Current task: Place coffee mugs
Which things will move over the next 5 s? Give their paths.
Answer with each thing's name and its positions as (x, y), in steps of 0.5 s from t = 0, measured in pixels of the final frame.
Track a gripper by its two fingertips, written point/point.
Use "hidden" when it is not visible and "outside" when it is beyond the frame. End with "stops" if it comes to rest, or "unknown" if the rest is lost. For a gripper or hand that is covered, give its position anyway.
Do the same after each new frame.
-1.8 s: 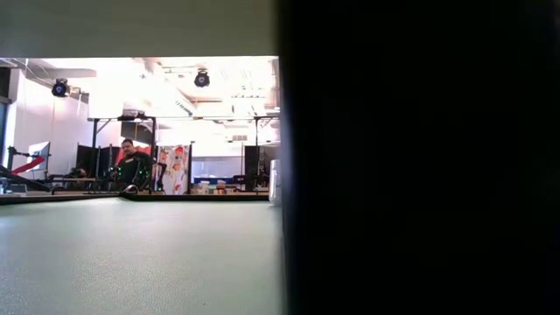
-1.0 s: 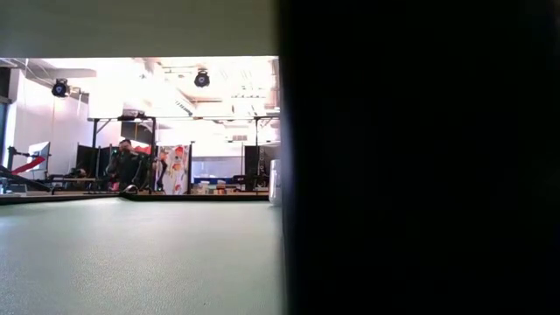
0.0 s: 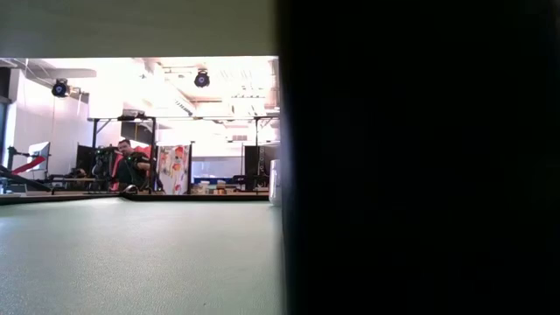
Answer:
white mug: (288, 183) (288, 183) (288, 183) (288, 183) (288, 183) (288, 183) (288, 183) (290, 182) (291, 178) (292, 158) (276, 115)
left gripper: outside outside outside outside outside (287, 141)/(309, 139) (285, 165)/(306, 163) (287, 172)/(299, 172) (290, 172)/(294, 172) (291, 150)/(295, 150) outside

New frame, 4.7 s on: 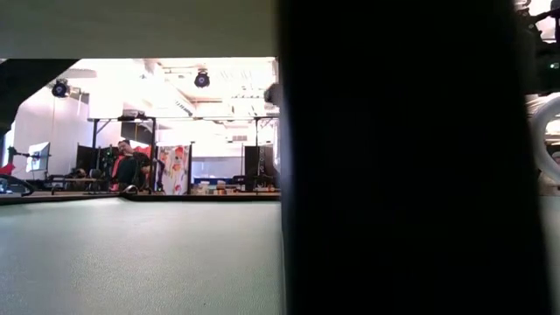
white mug: (292, 151) (265, 92) (237, 33) hidden hidden hidden hidden hidden hidden hidden hidden

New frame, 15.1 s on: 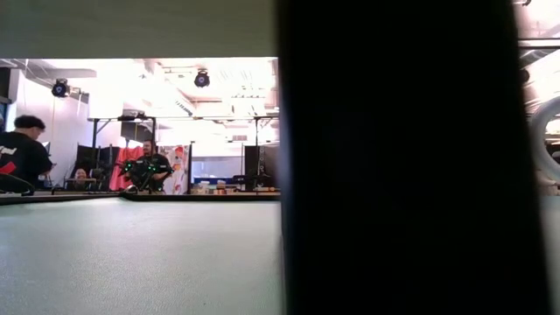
mug with blue flowers: hidden hidden hidden hidden hidden hidden hidden hidden (239, 113) (229, 136) (219, 159)
right gripper: outside outside outside outside outside outside outside outside (259, 88)/(267, 89) (247, 108)/(257, 110) (235, 128)/(248, 130)

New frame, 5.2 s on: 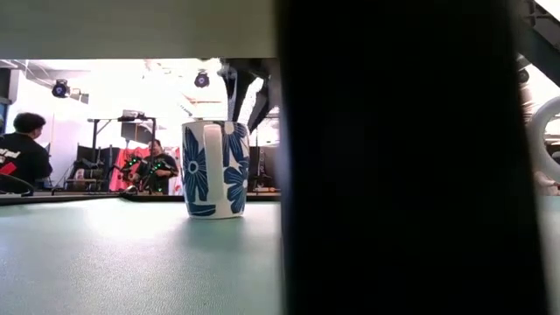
right gripper: (230, 136)/(244, 138) outside outside outside outside outside outside (271, 156)/(277, 158) (262, 157)/(268, 159) (254, 157)/(260, 160) (249, 163)/(261, 166)

